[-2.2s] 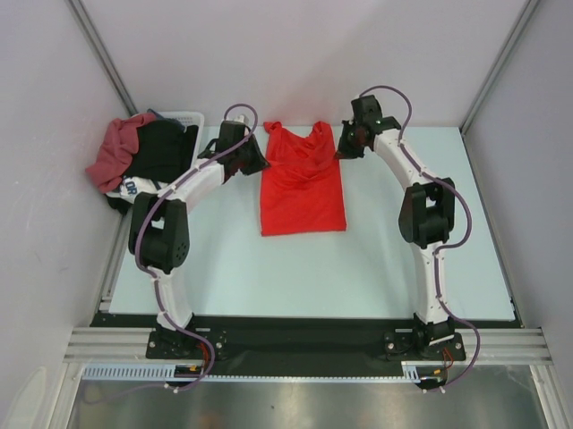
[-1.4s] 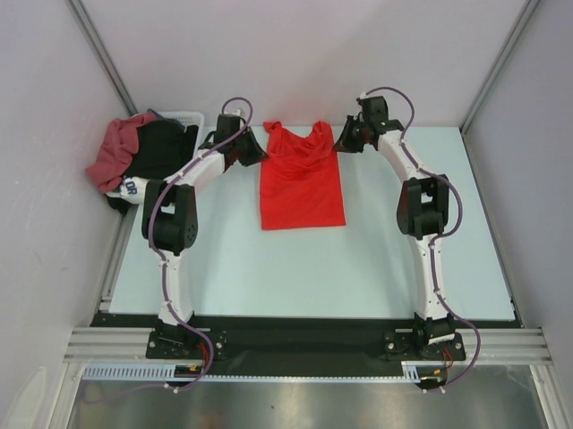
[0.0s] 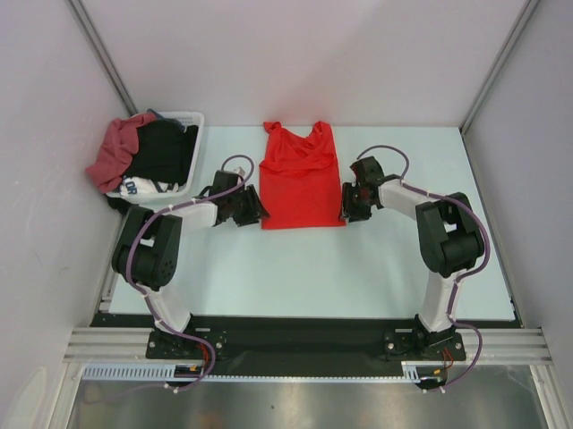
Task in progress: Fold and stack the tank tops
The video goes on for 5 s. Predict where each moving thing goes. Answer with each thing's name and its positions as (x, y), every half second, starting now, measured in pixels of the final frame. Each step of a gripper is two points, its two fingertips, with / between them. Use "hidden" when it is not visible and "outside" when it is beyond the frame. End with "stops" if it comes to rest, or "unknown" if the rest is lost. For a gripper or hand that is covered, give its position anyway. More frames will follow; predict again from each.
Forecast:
bright red tank top: (302, 179) (302, 179) (302, 179) (306, 194) (313, 215) (317, 228) (320, 234) (320, 234) (320, 235) (321, 237) (323, 240)
robot's left gripper: (259, 220)/(269, 216) (263, 219)/(271, 216) (265, 219)/(265, 219) (264, 219)/(264, 219) (268, 249)/(268, 249) (274, 277)/(274, 277) (265, 290)/(277, 289) stops
robot's right gripper: (340, 219)/(348, 220) (342, 217)/(343, 217) (341, 217)/(341, 217) (347, 219)/(347, 219) (356, 242)/(356, 242) (356, 279)/(356, 279) (358, 290)/(368, 292) (356, 287)/(364, 289) (354, 281)/(356, 281) (359, 291)/(359, 291) (356, 303)/(362, 305)

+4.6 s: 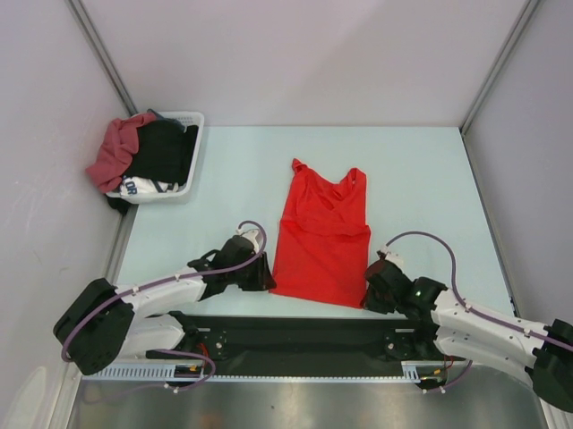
bright red tank top: (323, 240) (323, 240) (323, 240) (322, 240) (322, 235) (320, 232) (318, 234) (318, 234) (321, 220) (321, 208) (320, 208)
robot's left gripper: (267, 284)/(275, 284) (268, 287)/(277, 288) (271, 292)/(275, 292) (272, 296)/(272, 296) (275, 286)/(275, 286) (279, 250)/(279, 250) (263, 301)/(263, 301) (280, 248)/(280, 248) (279, 198)/(279, 198) (279, 176)/(279, 176) (273, 173)/(290, 163)
robot's right gripper: (362, 304)/(362, 304) (355, 303)/(363, 305) (355, 303)/(363, 305) (360, 301)/(360, 301) (358, 282)/(358, 282) (364, 244)/(364, 244) (370, 281)/(370, 281) (363, 240)/(363, 240) (371, 187)/(371, 187) (361, 165)/(361, 165) (353, 163)/(370, 173)

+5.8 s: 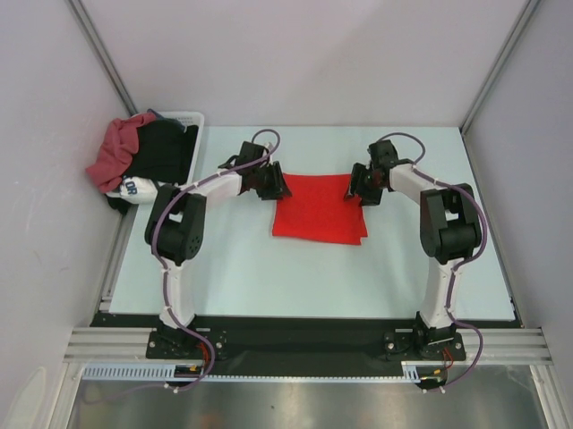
bright red tank top: (320, 208) (320, 208) (321, 208) (383, 210) (434, 213) stops
dusty maroon tank top: (116, 150) (116, 150) (116, 150) (116, 150) (116, 150) (116, 150) (117, 150) (121, 147) (166, 151) (209, 188) (231, 208)
robot's left gripper: (283, 197)/(291, 194) (273, 199)/(289, 194) (262, 191)/(280, 186) (260, 189)/(278, 184) (242, 189)/(263, 180) (157, 174)/(179, 152) (98, 178)/(115, 150) (109, 172)/(109, 172) (140, 97)/(140, 97) (212, 122)/(221, 115) (234, 163)/(266, 155)
robot's right gripper: (346, 199)/(360, 204) (347, 198)/(363, 203) (350, 200)/(351, 200) (419, 210)/(419, 210) (466, 222)/(474, 248) (396, 183)/(416, 197) (327, 223)/(349, 223) (335, 221)/(357, 222) (339, 221)/(360, 222) (350, 217)/(371, 220) (338, 222)/(358, 223)

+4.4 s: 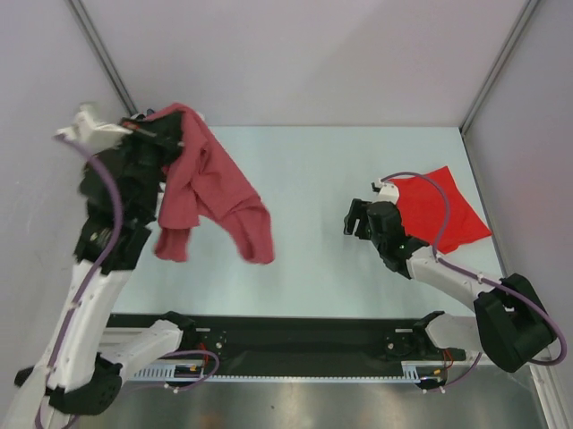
dusty maroon tank top: (206, 185) (228, 205) (233, 209) (233, 209) (243, 200) (303, 212) (292, 243) (289, 247) (286, 241) (278, 235) (304, 258)
robot's left gripper: (182, 111)/(182, 111) (245, 165)/(276, 156) (193, 230)/(219, 216) (184, 262)/(204, 240) (225, 237)/(225, 237) (297, 178)/(297, 178) (242, 252)/(242, 252) (238, 244)/(238, 244) (223, 216)/(223, 216) (186, 205)/(186, 205) (223, 207)/(249, 196)
robot's right gripper: (347, 219)/(369, 221) (345, 219)/(366, 220) (285, 225)/(300, 221) (269, 229)/(285, 223) (307, 223)/(323, 219) (363, 202)/(379, 205) (327, 235)/(343, 233) (308, 258)/(328, 251) (332, 244)/(332, 244) (338, 230)/(338, 230) (332, 200)/(356, 199)

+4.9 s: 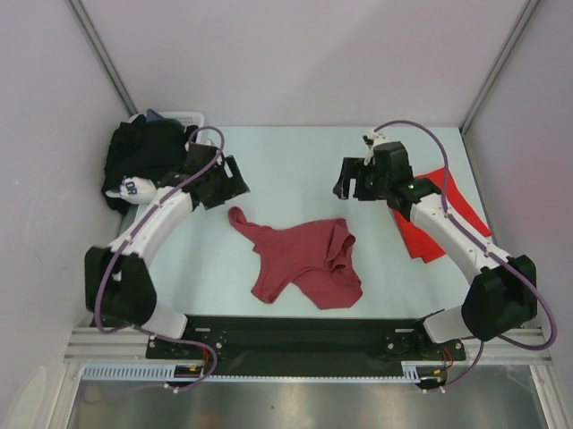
dusty maroon tank top: (304, 258) (304, 258) (304, 258) (304, 258) (304, 258) (304, 258) (304, 259) (304, 259) (304, 258) (302, 249) (301, 241)
robot's left gripper: (223, 200)/(247, 189) (261, 216)/(289, 218) (316, 261)/(326, 267) (327, 262)/(335, 268) (320, 263)/(329, 271) (321, 264)/(329, 272) (319, 261)/(319, 261) (277, 247)/(277, 247) (273, 244)/(273, 244) (272, 241)/(272, 241) (252, 190)/(252, 190)
robot's right gripper: (334, 191)/(357, 190) (338, 245)/(358, 244) (373, 239)/(383, 243) (372, 239)/(383, 243) (370, 240)/(381, 244) (370, 240)/(381, 244) (366, 242)/(375, 245) (326, 271)/(340, 270) (331, 265)/(342, 263) (340, 258)/(340, 258) (351, 205)/(351, 205)

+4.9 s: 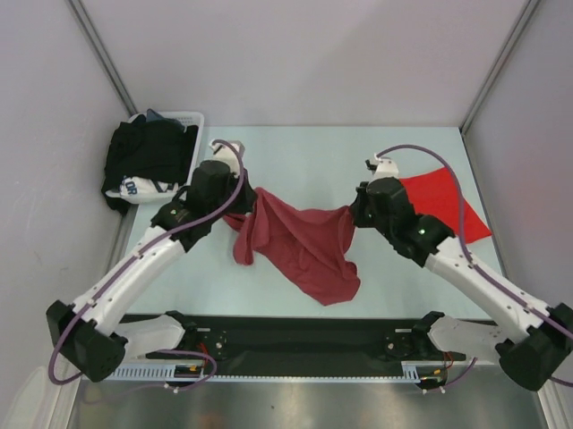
dusty maroon tank top: (300, 241) (307, 240) (313, 239) (316, 237) (315, 235) (315, 235) (313, 234) stops
robot's left gripper: (256, 195)/(256, 195) (211, 202)/(211, 202) (267, 174)/(267, 174) (273, 164)/(285, 163) (244, 185)/(269, 181) (247, 220)/(264, 216) (254, 219)/(254, 219) (216, 188)/(237, 181) (244, 225)/(269, 227) (259, 270)/(275, 276) (264, 269)/(264, 269)
robot's right gripper: (351, 208)/(351, 208) (380, 216)/(380, 216) (366, 168)/(366, 168) (355, 141)/(367, 146) (365, 190)/(373, 194) (357, 244)/(369, 247) (363, 273)/(373, 278) (365, 279)/(372, 282) (368, 281)/(373, 283) stops

